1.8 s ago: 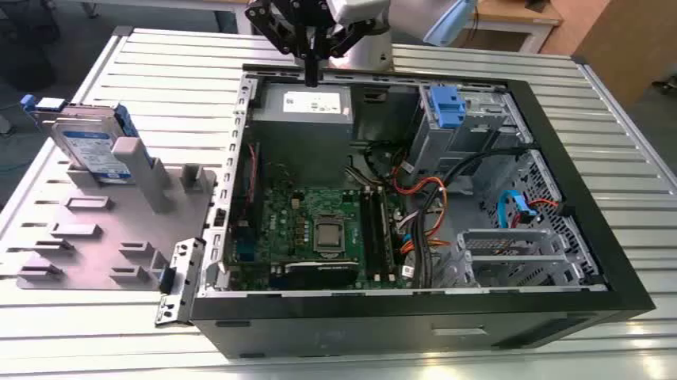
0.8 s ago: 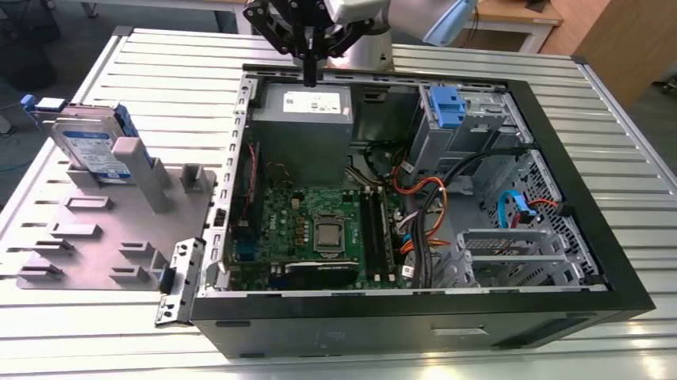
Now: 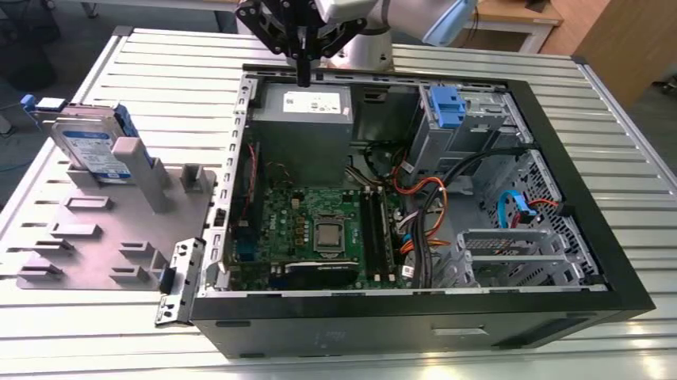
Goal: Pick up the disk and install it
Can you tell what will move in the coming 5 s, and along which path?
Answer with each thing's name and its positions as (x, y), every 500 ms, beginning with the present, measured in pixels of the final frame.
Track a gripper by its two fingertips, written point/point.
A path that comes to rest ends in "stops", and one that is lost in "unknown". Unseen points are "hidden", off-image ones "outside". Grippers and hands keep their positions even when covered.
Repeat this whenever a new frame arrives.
gripper: (308, 88)/(308, 88) (305, 88)/(305, 88) (303, 88)/(303, 88) (303, 88)/(303, 88) (301, 88)/(301, 88) (297, 88)/(297, 88) (289, 88)/(289, 88) (284, 88)/(283, 88) (277, 88)/(277, 88) (272, 88)/(271, 88) (266, 88)/(265, 88)

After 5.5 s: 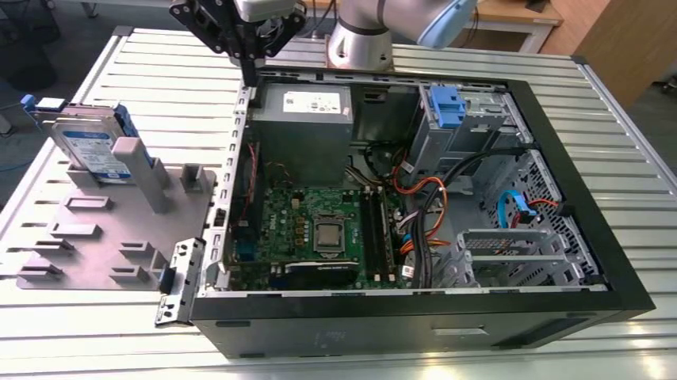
gripper: (259, 88)/(259, 88) (252, 89)/(252, 88) (246, 89)/(246, 89) (244, 89)/(243, 89) (243, 89)/(242, 88) (242, 89)/(241, 89) (238, 89)/(237, 89) (235, 89)/(234, 89) (232, 89)/(231, 89) stops

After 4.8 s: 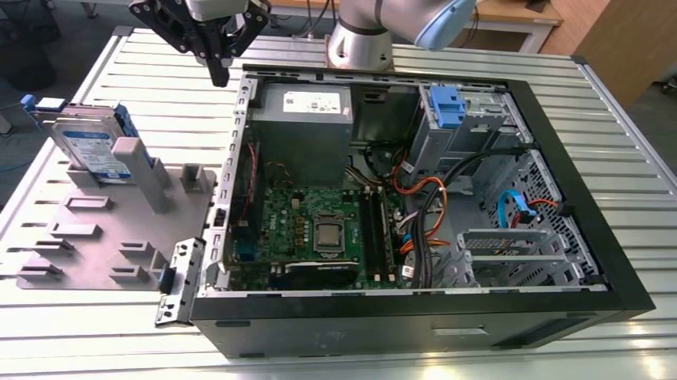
gripper: (229, 89)/(228, 89) (229, 89)/(228, 89) (226, 89)/(225, 89) (220, 89)/(220, 89) (212, 89)/(212, 89) (204, 89)/(204, 89) (198, 89)/(197, 89) (185, 89)/(184, 89) (179, 89)/(178, 89) (173, 90)/(173, 90) (168, 90)/(167, 90)

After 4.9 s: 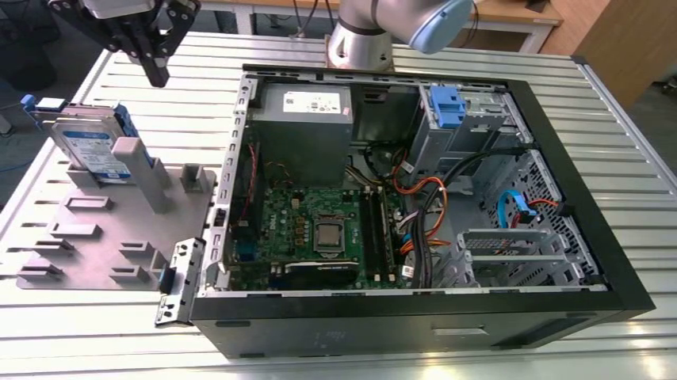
gripper: (169, 90)/(168, 90) (163, 90)/(163, 90) (157, 90)/(156, 90) (151, 90)/(151, 90) stops

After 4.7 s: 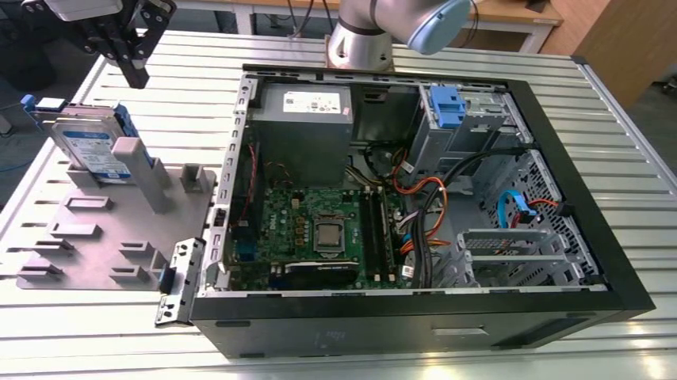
gripper: (149, 92)/(149, 92) (149, 92)/(149, 92) (146, 92)/(145, 92) (135, 94)/(135, 94) (119, 96)/(119, 96) (100, 100)/(99, 100) (84, 102)/(84, 102) (72, 104)/(72, 104) (59, 106)/(59, 106) (48, 108)/(47, 108) (45, 109)/(44, 109)

